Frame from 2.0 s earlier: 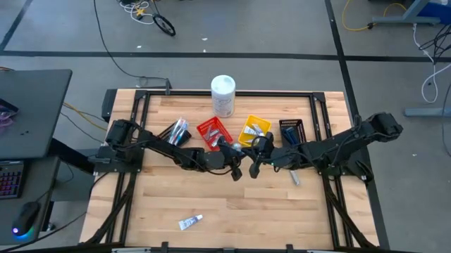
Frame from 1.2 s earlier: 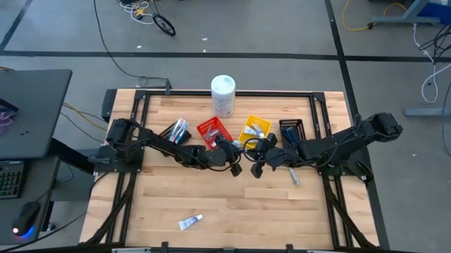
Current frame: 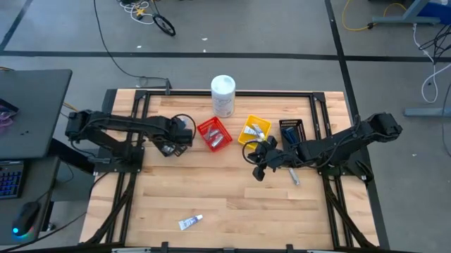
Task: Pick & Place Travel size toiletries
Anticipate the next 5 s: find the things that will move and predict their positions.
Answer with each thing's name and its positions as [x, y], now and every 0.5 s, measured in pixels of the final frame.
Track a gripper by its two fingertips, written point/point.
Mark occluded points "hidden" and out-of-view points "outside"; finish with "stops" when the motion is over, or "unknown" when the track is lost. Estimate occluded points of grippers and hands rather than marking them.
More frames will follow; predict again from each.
robot's left gripper: [170, 136]/[171, 136] [168, 140]/[169, 141] [170, 136]/[174, 140] [189, 133]/[193, 138] [202, 156]/[204, 161] [200, 169]/[202, 174] [198, 173]/[201, 179] [194, 187]/[196, 193] [200, 210]/[203, 219] [196, 212]/[198, 223] [195, 213]/[197, 223]
robot's right gripper: [248, 157]/[248, 155] [251, 158]/[252, 156] [249, 158]/[250, 156] [250, 155]/[251, 153] [248, 147]/[249, 145] [234, 155]/[234, 153] [229, 152]/[229, 150] [228, 157]/[228, 155] [230, 173]/[229, 171] [236, 194]/[235, 191] [239, 200]/[238, 197]

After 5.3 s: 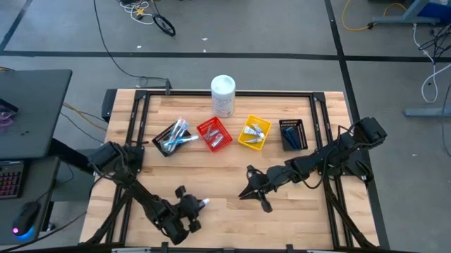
white toothpaste tube: [198, 207] [219, 179] [236, 160] [243, 136] [244, 127] [241, 130] [234, 136] [228, 141] [229, 142] [229, 143] [236, 141]
robot's left gripper: [202, 202]/[204, 207] [229, 172]/[231, 176] [239, 160]/[241, 164] [251, 131]/[253, 135] [251, 127]/[252, 130] [248, 132]/[249, 136] [230, 133]/[231, 137] [230, 140]/[230, 144] [231, 141]/[231, 146] [230, 143]/[230, 147] [226, 140]/[227, 148]
robot's right gripper: [240, 200]/[239, 197] [263, 187]/[264, 185] [261, 179]/[262, 177] [264, 167]/[265, 165] [254, 160]/[255, 158] [252, 151]/[253, 148] [241, 145]/[243, 139] [235, 145]/[237, 139] [231, 144]/[233, 138] [228, 144]/[229, 141] [232, 144]/[234, 141]

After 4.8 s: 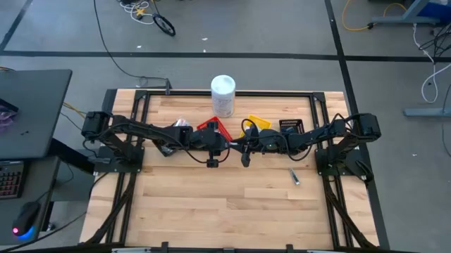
white toothpaste tube: [230, 144] [244, 135] [256, 129] [252, 136] stops
robot's left gripper: [229, 143]/[229, 148] [224, 142]/[226, 151] [220, 146]/[222, 154] [226, 154]/[228, 162] [230, 154]/[231, 162] [241, 143]/[242, 153] [244, 133]/[244, 143] [246, 137]/[245, 147] [245, 138]/[245, 148] [244, 140]/[244, 149] [243, 146]/[244, 155]
robot's right gripper: [229, 145]/[231, 141] [244, 127]/[246, 124] [259, 128]/[262, 125] [255, 130]/[259, 126] [243, 130]/[247, 126] [252, 150]/[255, 145] [280, 175]/[283, 170] [287, 174]/[291, 170] [292, 175]/[296, 171] [289, 177]/[293, 173] [271, 175]/[272, 173]

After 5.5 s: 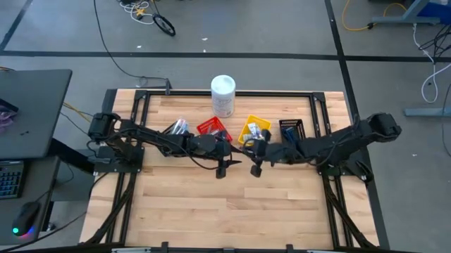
silver nail clipper: hidden hidden [234, 155] [233, 154] [231, 152] hidden hidden hidden hidden hidden [215, 134]
robot's left gripper: [241, 152]/[242, 161] [239, 146]/[240, 155] [236, 143]/[238, 151] [240, 152]/[240, 162] [241, 153]/[241, 158] [239, 149]/[239, 153] [232, 140]/[233, 144] [214, 129]/[216, 132] [211, 128]/[215, 134] [226, 133]/[229, 139] [208, 130]/[209, 133]
robot's right gripper: [242, 152]/[243, 149] [240, 149]/[240, 147] [238, 147]/[238, 144] [236, 156]/[237, 153] [233, 156]/[233, 153] [233, 154]/[234, 149] [235, 149]/[236, 145] stops

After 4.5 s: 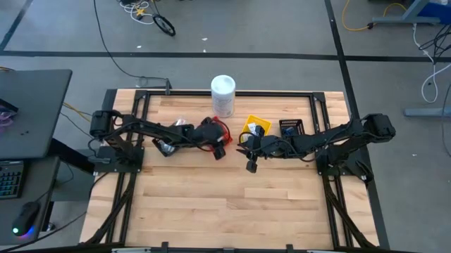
wrapped blue toothbrush: [181, 141] [181, 141] [181, 141] [179, 144] [182, 153] [183, 155] [185, 152] [187, 149] hidden hidden hidden
robot's left gripper: [226, 133]/[229, 139] [208, 130]/[209, 133] [204, 135]/[205, 137] [196, 131]/[198, 134] [197, 137]/[200, 144] [193, 143]/[197, 151] [198, 145]/[199, 149] [201, 141]/[202, 144] [196, 131]/[198, 133] [187, 123]/[188, 124] [182, 118]/[184, 120]

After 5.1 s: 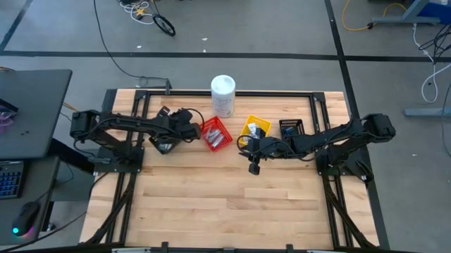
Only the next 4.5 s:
robot's left gripper: [181, 115]/[184, 116] [177, 118]/[180, 120] [177, 121]/[182, 126] [181, 118]/[187, 122] [183, 128]/[184, 129] [170, 124]/[171, 126] [163, 136]/[163, 137] [152, 149]/[152, 150] [159, 159]/[159, 160] [165, 163]/[165, 163]
robot's right gripper: [239, 153]/[240, 149] [239, 154]/[240, 149] [239, 153]/[240, 149] [239, 153]/[240, 149] [253, 150]/[253, 150] [278, 138]/[278, 138] [297, 148]/[297, 148] [307, 152]/[307, 152] [304, 155]/[304, 155] [293, 160]/[293, 160]

